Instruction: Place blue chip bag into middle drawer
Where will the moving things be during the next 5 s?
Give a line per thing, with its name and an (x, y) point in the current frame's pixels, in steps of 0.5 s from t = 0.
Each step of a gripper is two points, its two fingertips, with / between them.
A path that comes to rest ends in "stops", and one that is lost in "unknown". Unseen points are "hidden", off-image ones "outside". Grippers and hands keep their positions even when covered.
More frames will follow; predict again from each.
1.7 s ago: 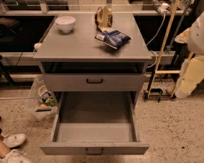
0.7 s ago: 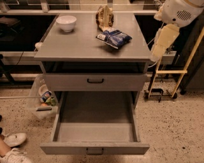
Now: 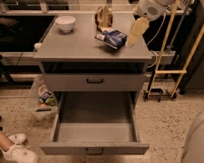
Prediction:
robot gripper with yellow fingers: (129, 46)/(133, 12) (128, 46)/(133, 13) (128, 45)/(133, 14) (127, 44)/(133, 14) (125, 44)/(132, 14) (120, 48)/(127, 19) (114, 52)/(121, 24) (111, 54)/(117, 28) (112, 51)/(116, 32) (112, 47)/(115, 36) (113, 45)/(114, 37)

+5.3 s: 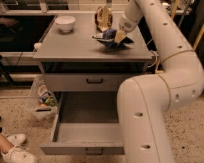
blue chip bag: (113, 39) (125, 25) (142, 12) (139, 20) (136, 28) (130, 40) (127, 44) (118, 57) (108, 72) (106, 77) (98, 91)
robot gripper with yellow fingers: (117, 42)/(118, 35) (129, 30)/(131, 22) (146, 17)/(147, 8) (143, 25)/(144, 17) (140, 34)/(141, 25) (135, 45)/(136, 36) (132, 49)/(133, 40) (122, 61)/(123, 53) (113, 77)/(114, 69) (110, 81)/(111, 74) (102, 96)/(104, 88)

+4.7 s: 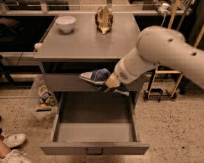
blue chip bag: (103, 81) (96, 96) (93, 104) (92, 107) (91, 111) (102, 119) (103, 122) (102, 123) (102, 124) (102, 125) (101, 127)
robot gripper with yellow fingers: (107, 86)/(109, 78) (100, 100)/(101, 93) (97, 108)/(98, 101) (95, 111)/(97, 105) (94, 115)/(96, 108) (106, 122)/(107, 116) (106, 125)/(107, 119) (105, 126)/(106, 120) (105, 127)/(106, 121) (104, 129)/(106, 122) (101, 132)/(106, 119)

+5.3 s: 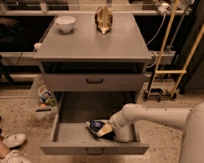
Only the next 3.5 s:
robot gripper with yellow fingers: (98, 135)/(106, 117) (100, 134)/(109, 114) (103, 128)/(115, 110) (104, 123)/(120, 107) (108, 122)/(132, 107) (115, 120)/(151, 106) (127, 118)/(169, 105) (128, 112)/(171, 97)

